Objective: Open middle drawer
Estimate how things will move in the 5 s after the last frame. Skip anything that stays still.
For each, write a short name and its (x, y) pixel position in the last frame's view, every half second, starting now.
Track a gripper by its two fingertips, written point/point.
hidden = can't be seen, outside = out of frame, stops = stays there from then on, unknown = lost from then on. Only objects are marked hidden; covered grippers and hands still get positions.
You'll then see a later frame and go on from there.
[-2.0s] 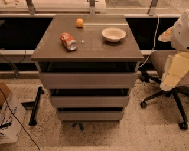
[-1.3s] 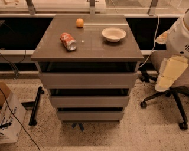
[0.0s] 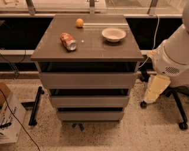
robot gripper: (147, 55)/(146, 101) (141, 67)/(143, 111) (136, 81)/(139, 123) (131, 88)/(132, 127) (129, 90)/(128, 128) (128, 89)/(124, 125) (126, 87)/(119, 119) (124, 88)/(116, 117) (123, 88)/(114, 114) (121, 90)/(113, 114) (119, 91)/(111, 114)

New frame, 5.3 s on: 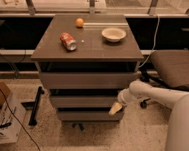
gray drawer: (89, 98) (89, 98) (89, 99) (89, 100) (89, 102) (89, 103) (89, 103) (89, 106) (89, 108) (89, 110) (89, 112)
robot gripper: (118, 91)/(110, 114) (118, 93)/(109, 111) (117, 94)/(110, 107) (117, 95)/(112, 105) (115, 99)/(110, 111) (116, 98)/(108, 114) (116, 101)/(109, 120) (116, 107)/(110, 120) (114, 112)/(111, 120) (112, 116)/(108, 126) (108, 120)/(100, 135)

